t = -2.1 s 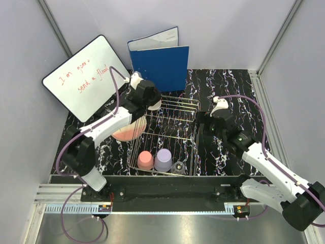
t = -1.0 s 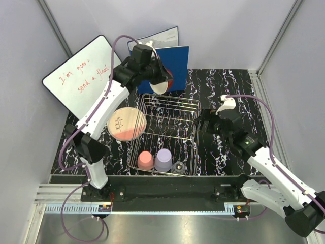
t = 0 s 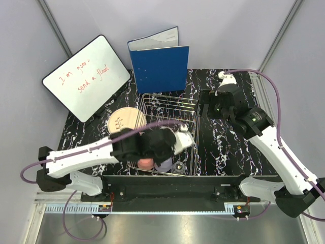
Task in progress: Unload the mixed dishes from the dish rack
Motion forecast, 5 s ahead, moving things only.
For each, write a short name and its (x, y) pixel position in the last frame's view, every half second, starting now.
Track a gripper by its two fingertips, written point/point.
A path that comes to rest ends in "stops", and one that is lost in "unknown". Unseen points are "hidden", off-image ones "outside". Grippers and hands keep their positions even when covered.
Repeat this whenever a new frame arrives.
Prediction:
red bowl with white interior: hidden (173, 151) (175, 143) (183, 135) (187, 133) (190, 132) (193, 129) (202, 108) (221, 80) (212, 79) (168, 89)
robot's left gripper: (169, 155)/(169, 155) (172, 166)/(172, 167) (174, 157)/(174, 158) (181, 150)/(181, 150) (185, 147)/(185, 148) (189, 148)/(188, 148) (186, 127)/(188, 148) (164, 106)/(180, 122) (123, 113)/(143, 113) (118, 114)/(138, 112) (95, 112)/(113, 103)
robot's right gripper: (196, 108)/(214, 108) (191, 119)/(208, 118) (191, 127)/(208, 126) (191, 130)/(207, 128) (193, 137)/(204, 136) (199, 137)/(199, 137) (202, 134)/(203, 134) (210, 113)/(210, 113) (228, 87)/(228, 88) (230, 85)/(231, 85) (173, 95)/(174, 95)

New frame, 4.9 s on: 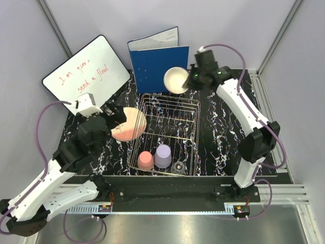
red bowl with white interior: (177, 80) (139, 114) (128, 119) (116, 137) (112, 144) (128, 115) (196, 67) (203, 74) (201, 83) (202, 87) (201, 92)
robot's left gripper: (102, 113)/(121, 106) (86, 113)/(103, 102) (86, 114)/(104, 103) (87, 117)/(105, 107) (89, 118)/(107, 108) (90, 119)/(107, 108) (105, 123)/(123, 115) (112, 124)/(130, 117) (118, 124)/(136, 118) (121, 125)/(138, 119) (121, 126)/(139, 120)
robot's right gripper: (186, 87)/(186, 87) (145, 119)/(146, 119) (145, 115)/(145, 115) (124, 138)/(124, 138) (122, 145)/(122, 144) (138, 116)/(138, 116) (213, 64)/(214, 65) (208, 85)/(208, 86) (207, 92)/(207, 93) (208, 95)/(209, 95) (206, 98)/(210, 100)

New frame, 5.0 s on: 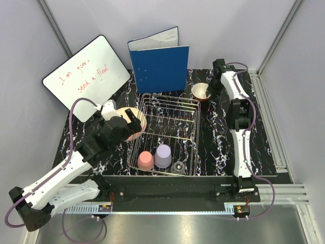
purple cup: (162, 157) (162, 157) (162, 157) (162, 157) (162, 157) (162, 157) (165, 127) (169, 105) (176, 104) (182, 107) (220, 86)
robot's left gripper: (121, 126)/(139, 120) (121, 126)/(139, 120) (127, 126)/(145, 124) (150, 137)/(167, 146) (157, 143)/(173, 154) (160, 147)/(170, 154) (157, 120)/(169, 127) (152, 96)/(160, 100) (167, 96)/(168, 100) (170, 97)/(171, 99) (143, 94)/(151, 98)
robot's right gripper: (207, 98)/(210, 99) (202, 87)/(209, 92) (202, 71)/(211, 78) (196, 113)/(205, 118) (197, 115)/(206, 120) (197, 115)/(206, 120) (199, 115)/(208, 120) (197, 113)/(202, 114) (195, 114)/(197, 112) (186, 112)/(186, 112) (217, 82)/(217, 82)

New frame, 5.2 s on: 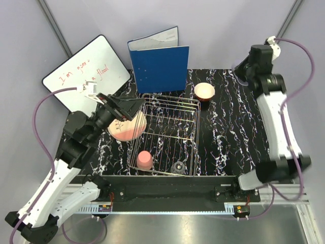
purple cup: (242, 73) (245, 87) (242, 93) stops
pink cup: (144, 160) (144, 160) (144, 160) (144, 160) (144, 160) (144, 160) (145, 160) (147, 160) (153, 143) (163, 112) (175, 112)
robot's left gripper: (134, 97)/(145, 98) (131, 113)/(144, 111) (135, 118)/(149, 115) (137, 119)/(150, 117) (137, 120)/(150, 118) (135, 134)/(152, 137) (138, 149)/(155, 155) (141, 155)/(153, 160) (144, 138)/(155, 142) (157, 108)/(162, 111) (168, 106)/(169, 109)
robot's right gripper: (238, 70)/(238, 70) (239, 82)/(239, 82) (237, 92)/(237, 92) (232, 90)/(240, 96) (240, 53)/(250, 65) (203, 91)/(215, 99) (192, 106)/(204, 111) (191, 108)/(203, 114) (193, 107)/(204, 112) (190, 110)/(196, 109) (189, 116)/(193, 113)

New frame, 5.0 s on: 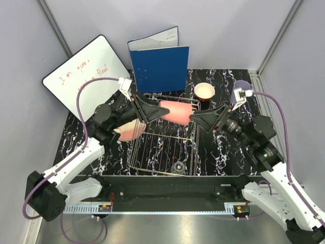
pink cup: (175, 112) (178, 112) (208, 89) (239, 66) (248, 76) (245, 82) (242, 87) hidden hidden (241, 89) (241, 89)
robot's left gripper: (168, 106)/(169, 109) (171, 106)/(172, 109) (162, 105)/(167, 108) (141, 111)/(152, 110) (142, 122)/(153, 119) (144, 127)/(156, 125) (145, 128)/(156, 125) (145, 128)/(157, 125) (158, 139)/(172, 141) (166, 159)/(180, 169) (174, 159)/(189, 169)
robot's right gripper: (190, 115)/(194, 112) (182, 115)/(184, 114) (194, 108)/(194, 108) (235, 54)/(235, 54) (243, 71)/(243, 71) (242, 76)/(242, 76) (238, 80)/(238, 80) (236, 66)/(244, 74) (193, 81)/(203, 85) (193, 107)/(200, 109) (191, 116)/(198, 118)

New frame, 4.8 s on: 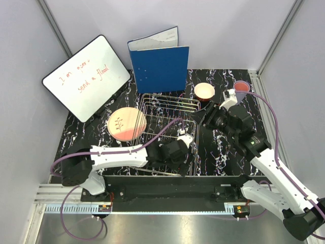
clear glass: hidden hidden (185, 165) (186, 165) hidden hidden hidden hidden hidden (165, 115) (174, 115)
robot's left gripper: (172, 159)/(187, 169) (174, 158)/(189, 169) (165, 156)/(180, 165) (173, 153)/(185, 167) (179, 155)/(190, 170) (182, 157)/(192, 173) (186, 161)/(191, 171) (185, 160)/(189, 169) (167, 126)/(175, 132) (164, 105)/(168, 108) (172, 104)/(175, 107)
robot's right gripper: (190, 114)/(197, 116) (191, 116)/(198, 118) (191, 116)/(198, 118) (191, 118)/(198, 120) (191, 118)/(198, 120) (191, 120)/(198, 122) (195, 119)/(201, 121) (196, 117)/(202, 118) (207, 108)/(213, 110) (190, 116)/(192, 115) (186, 117)/(187, 116)

